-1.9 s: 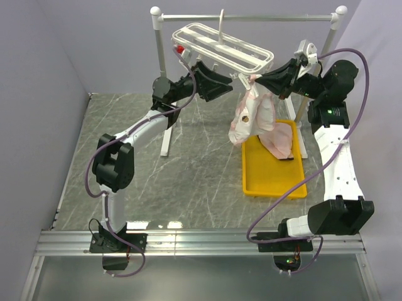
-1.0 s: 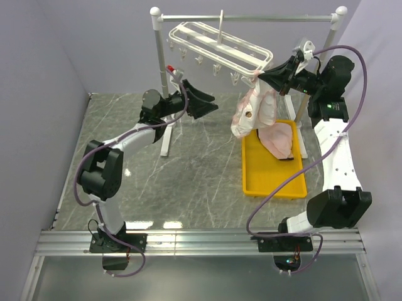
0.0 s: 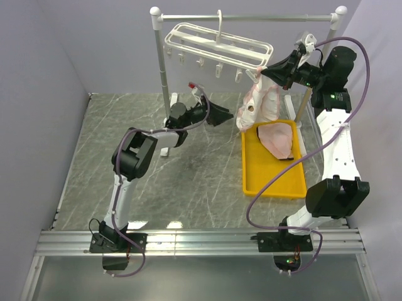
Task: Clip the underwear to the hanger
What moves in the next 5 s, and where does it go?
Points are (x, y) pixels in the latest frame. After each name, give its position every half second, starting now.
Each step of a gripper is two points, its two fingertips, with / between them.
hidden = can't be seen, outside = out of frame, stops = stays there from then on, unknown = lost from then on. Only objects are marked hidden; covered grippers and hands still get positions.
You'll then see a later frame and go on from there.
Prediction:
pink and white underwear: (259, 103) (261, 104) (250, 99) (244, 100) (244, 100) (244, 101) (239, 104) stops
robot's left gripper: (228, 111)/(233, 115) (244, 112)/(245, 113) (222, 101)/(222, 101) (213, 104)/(213, 104) (211, 112)/(211, 112) (216, 107)/(216, 107) (221, 102)/(221, 102) (220, 102)/(221, 102) (221, 104)/(221, 104) stops
robot's right gripper: (262, 70)/(262, 70) (261, 69)/(261, 69) (264, 69)/(264, 69) (272, 63)/(272, 63) (274, 62)/(274, 62) (271, 67)/(275, 61) (274, 78)/(278, 73) (243, 101)/(244, 95) (223, 116)/(223, 112) (228, 114)/(227, 105) (228, 113)/(228, 108)

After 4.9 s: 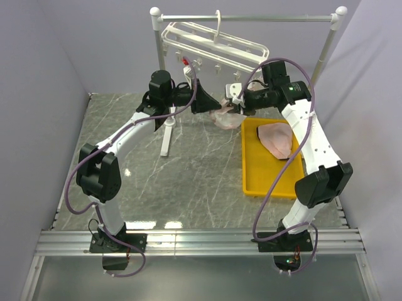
robot's left gripper: (221, 106)/(221, 106) (221, 106)/(221, 106) (221, 102)/(221, 102) (221, 100)/(221, 100) (219, 96)/(219, 96) (215, 105)/(216, 106) (212, 116)/(213, 117) (212, 112)/(213, 112) (212, 111)/(213, 112) (214, 111)/(215, 112) (203, 109)/(210, 110)
robot's right gripper: (228, 112)/(228, 107) (229, 112)/(229, 105) (229, 111)/(229, 107) (229, 113)/(229, 105) (228, 108)/(228, 102) (236, 104)/(236, 99) (235, 104)/(235, 98) (227, 112)/(226, 107) (229, 115)/(226, 108) (230, 109)/(230, 109) (233, 112)/(233, 112)

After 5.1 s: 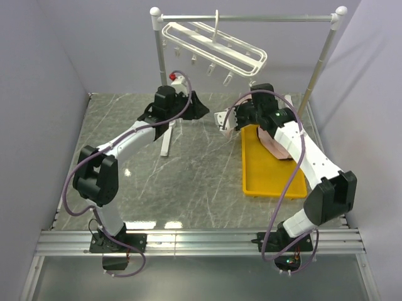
robot's left gripper: (200, 110)/(209, 110) (207, 113)/(215, 113) (215, 108)/(221, 109) (219, 111)/(219, 111) (216, 109)/(221, 110) (228, 106)/(231, 107) (230, 110)/(230, 110) (227, 110)/(227, 110) (225, 117)/(225, 117) (222, 119)/(228, 120) (208, 115)/(215, 115)
robot's right gripper: (233, 111)/(233, 111) (235, 107)/(235, 107) (236, 105)/(236, 105) (239, 104)/(239, 104) (238, 108)/(238, 108) (237, 108)/(237, 108) (238, 107)/(238, 107) (238, 106)/(238, 106) (239, 108)/(239, 108) (238, 104)/(238, 104) (237, 105)/(237, 105)

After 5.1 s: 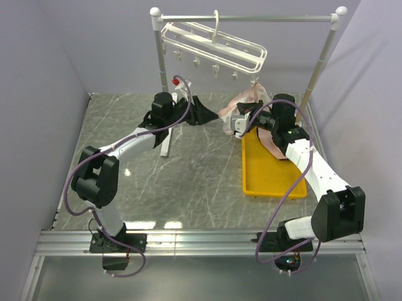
pink and white underwear: (244, 109) (245, 109) (244, 109) (241, 110) (241, 112) (234, 114) (229, 114) (230, 114) (229, 117) (237, 115) (239, 117)
robot's left gripper: (210, 115)/(218, 116) (218, 117)/(223, 116) (219, 119)/(219, 119) (212, 125)/(212, 125) (213, 120)/(213, 120) (212, 120)/(212, 120) (205, 121)/(206, 121) (206, 116)/(211, 115) (195, 104)/(205, 107) (189, 78)/(203, 87) (203, 72)/(214, 80)
robot's right gripper: (237, 105)/(237, 105) (237, 104)/(237, 104) (238, 103)/(239, 91) (238, 105)/(238, 93) (238, 116)/(236, 105) (243, 115)/(242, 102) (244, 110)/(244, 96) (244, 108)/(244, 95) (243, 105)/(246, 91) (237, 97)/(250, 80) (233, 96)/(244, 84)

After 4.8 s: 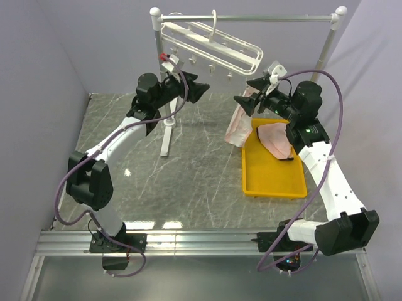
pink and white underwear: (241, 118) (234, 115) (235, 115) (235, 114) (235, 113) (235, 111) (235, 112) (236, 115) (237, 114) (233, 116) (241, 111)
robot's left gripper: (197, 76)/(209, 85) (211, 63)/(218, 68) (216, 67)/(218, 69) (214, 67)/(216, 67) (216, 68)/(217, 69) (214, 68)/(216, 69) (215, 68)/(217, 67) (216, 68)/(218, 67) (214, 67)/(216, 66) (211, 69)/(217, 66) (203, 66)/(210, 65)
robot's right gripper: (235, 96)/(247, 82) (230, 93)/(239, 83) (214, 90)/(221, 82) (213, 81)/(221, 75) (211, 79)/(217, 73) (212, 78)/(218, 72) (210, 83)/(216, 76) (214, 79)/(218, 74) (211, 75)/(214, 72) (215, 72)/(215, 72) (223, 68)/(223, 68)

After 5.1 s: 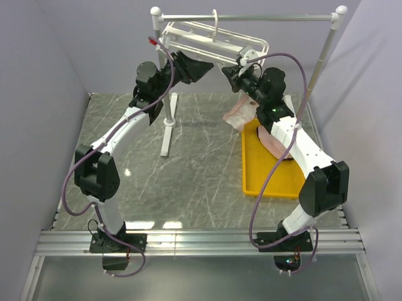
pink and white underwear: (243, 110) (238, 114) (241, 112) (239, 113) (238, 112) (235, 114) (240, 113) (241, 114) (239, 114) stops
robot's left gripper: (206, 64)/(212, 64) (209, 66)/(214, 66) (216, 67)/(218, 67) (215, 67)/(217, 67) (214, 66)/(216, 65) (214, 67)/(217, 65) (211, 65)/(213, 65) (213, 67)/(214, 67) (211, 67)/(213, 66) (214, 69)/(216, 68) (218, 68)/(219, 67)
robot's right gripper: (222, 69)/(222, 69) (221, 70)/(221, 70) (219, 72)/(219, 72) (217, 74)/(222, 69) (212, 76)/(217, 72) (216, 71)/(216, 71) (221, 67)/(222, 67) (215, 77)/(219, 72) (213, 79)/(217, 74) (209, 79)/(213, 74) (210, 77)/(210, 77)

